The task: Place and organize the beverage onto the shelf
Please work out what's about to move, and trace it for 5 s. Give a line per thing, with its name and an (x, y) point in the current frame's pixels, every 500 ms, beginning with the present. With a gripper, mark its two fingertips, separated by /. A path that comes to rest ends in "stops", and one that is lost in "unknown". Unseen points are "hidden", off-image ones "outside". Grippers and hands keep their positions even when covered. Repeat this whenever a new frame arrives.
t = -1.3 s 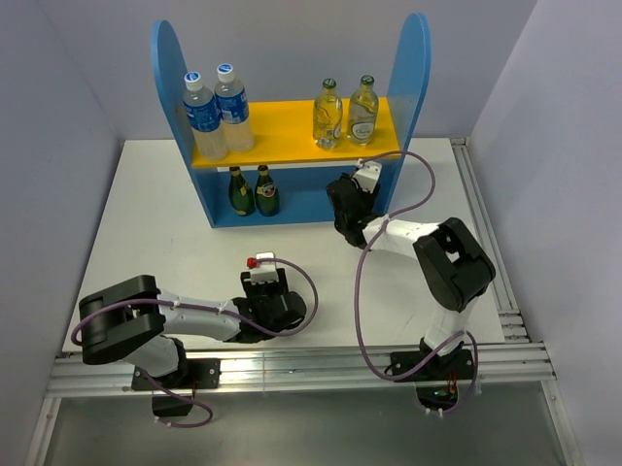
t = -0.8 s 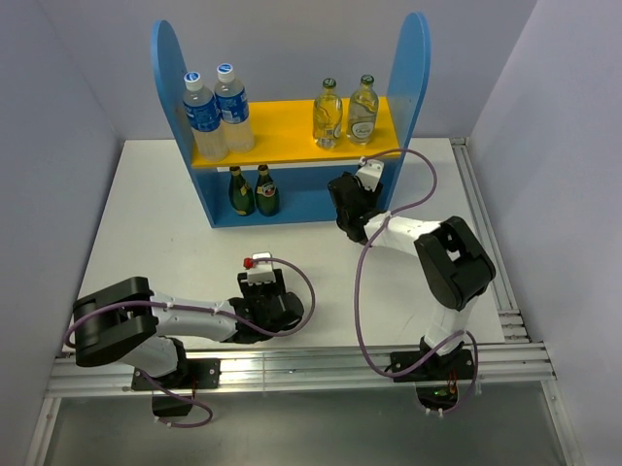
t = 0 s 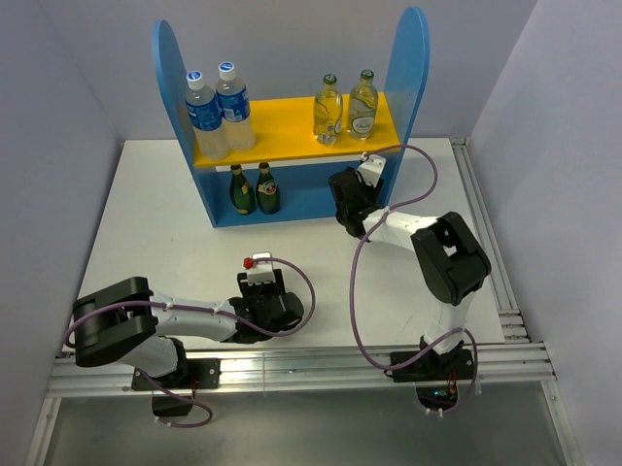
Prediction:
robot's left gripper: (256, 280)/(276, 277) (255, 280)/(274, 278) (255, 279)/(274, 277) (256, 279)/(275, 277) (254, 280)/(274, 277) (262, 271)/(283, 270) (275, 250)/(295, 249) (301, 202)/(320, 202) (318, 188)/(335, 190) (321, 185)/(339, 186) (319, 181)/(340, 182)
robot's right gripper: (353, 186)/(369, 192) (356, 181)/(373, 187) (357, 176)/(373, 183) (358, 172)/(374, 180) (353, 163)/(379, 177) (365, 156)/(391, 173) (366, 153)/(392, 171) (394, 184)/(419, 204) (410, 204)/(434, 224) (404, 208)/(429, 226) (403, 209)/(428, 227)

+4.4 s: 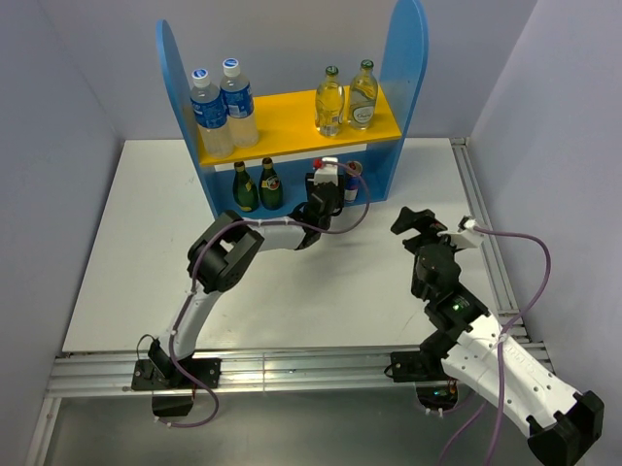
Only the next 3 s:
robot's left gripper: (321, 185)/(338, 186) (321, 182)/(339, 183) (311, 184)/(341, 185) (306, 200)/(337, 203) (301, 224)/(339, 230) (228, 202)/(272, 199) (223, 211)/(268, 209)
robot's right gripper: (405, 208)/(430, 226) (403, 209)/(428, 227) (402, 209)/(427, 227) (402, 210)/(427, 228) (374, 207)/(405, 216) (391, 206)/(427, 213) (395, 205)/(431, 212)

